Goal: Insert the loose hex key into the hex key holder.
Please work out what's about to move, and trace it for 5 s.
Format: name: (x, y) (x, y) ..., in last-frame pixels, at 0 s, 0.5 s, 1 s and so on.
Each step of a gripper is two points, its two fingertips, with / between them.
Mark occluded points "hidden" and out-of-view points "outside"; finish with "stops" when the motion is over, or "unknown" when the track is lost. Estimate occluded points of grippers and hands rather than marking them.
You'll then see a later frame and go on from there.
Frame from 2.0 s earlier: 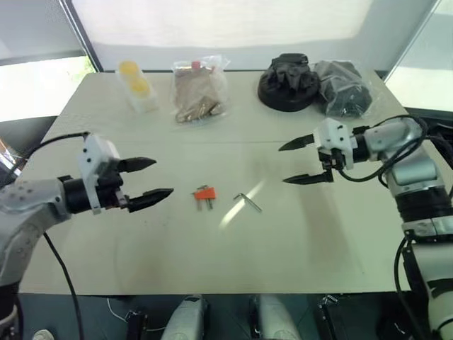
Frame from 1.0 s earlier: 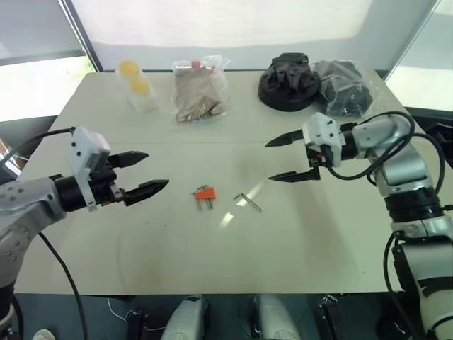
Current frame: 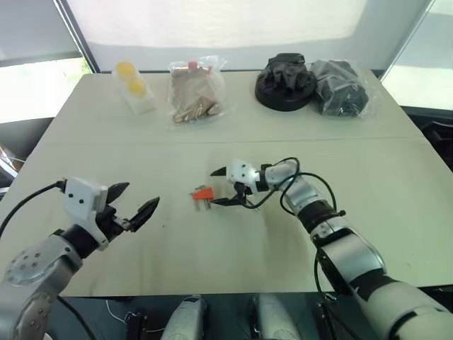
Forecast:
orange hex key holder with keys: (203, 195) (201, 195) (198, 195) (199, 189) (200, 146) (190, 140) (193, 143) (199, 145) (199, 145) (185, 143) (174, 140)
left gripper: (130, 183)/(159, 197) (128, 184)/(159, 199) (128, 173)/(161, 189) (120, 167)/(155, 181) (147, 125)/(173, 137) (176, 137)/(196, 154) (180, 131)/(199, 149) (197, 140)/(205, 144) (198, 140)/(205, 143) (184, 138)/(191, 141) (173, 136)/(180, 139)
right gripper: (210, 175)/(210, 201) (207, 176)/(206, 203) (203, 184)/(202, 199) (204, 181)/(203, 192) (209, 137)/(209, 151) (199, 129)/(200, 145) (202, 132)/(202, 148) (208, 134)/(208, 150) (216, 133)/(213, 155) (240, 143)/(229, 175) (245, 185)/(241, 212)

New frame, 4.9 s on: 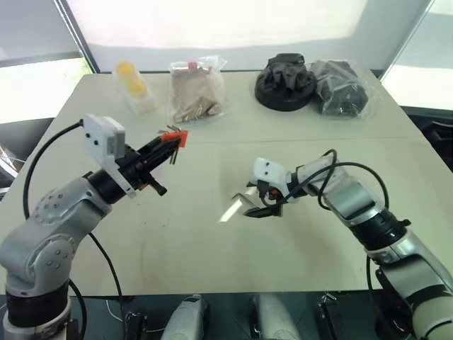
orange hex key holder with keys: (174, 140) (171, 140) (168, 138) (182, 133) (192, 132) (195, 132) stops
silver hex key: (246, 201) (246, 202) (240, 198) (219, 115) (201, 93) (205, 101) (209, 104) stops
left gripper: (173, 137)/(180, 140) (171, 136)/(178, 138) (168, 134)/(175, 136) (181, 129)/(188, 131) (191, 128)/(198, 131) (194, 128)/(201, 131) (194, 128)/(200, 131) (194, 127)/(200, 130) stops
right gripper: (246, 185)/(243, 214) (239, 187)/(236, 205) (236, 184)/(234, 190) (225, 98)/(222, 104) (208, 71)/(206, 78) (211, 78)/(210, 86) (215, 82)/(214, 89) stops

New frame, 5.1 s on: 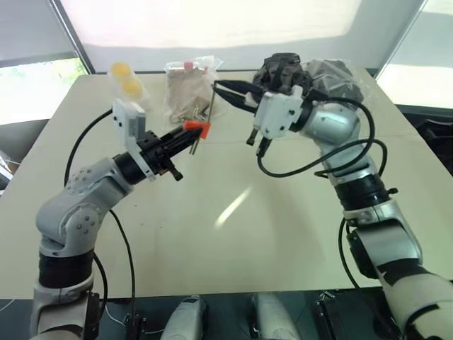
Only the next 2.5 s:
orange hex key holder with keys: (196, 130) (197, 127) (199, 125) (199, 125) (239, 151) (268, 185)
silver hex key: (212, 105) (210, 114) (208, 124) (206, 130) (245, 154) (274, 187)
left gripper: (196, 125)/(203, 128) (197, 123)/(204, 125) (198, 120)/(205, 123) (198, 120)/(205, 123) (239, 146)/(245, 149) (268, 180)/(274, 182)
right gripper: (214, 81)/(213, 88) (213, 91)/(212, 97) (212, 101)/(210, 107) (217, 101)/(214, 129) (273, 97)/(256, 120) (282, 98)/(268, 121)

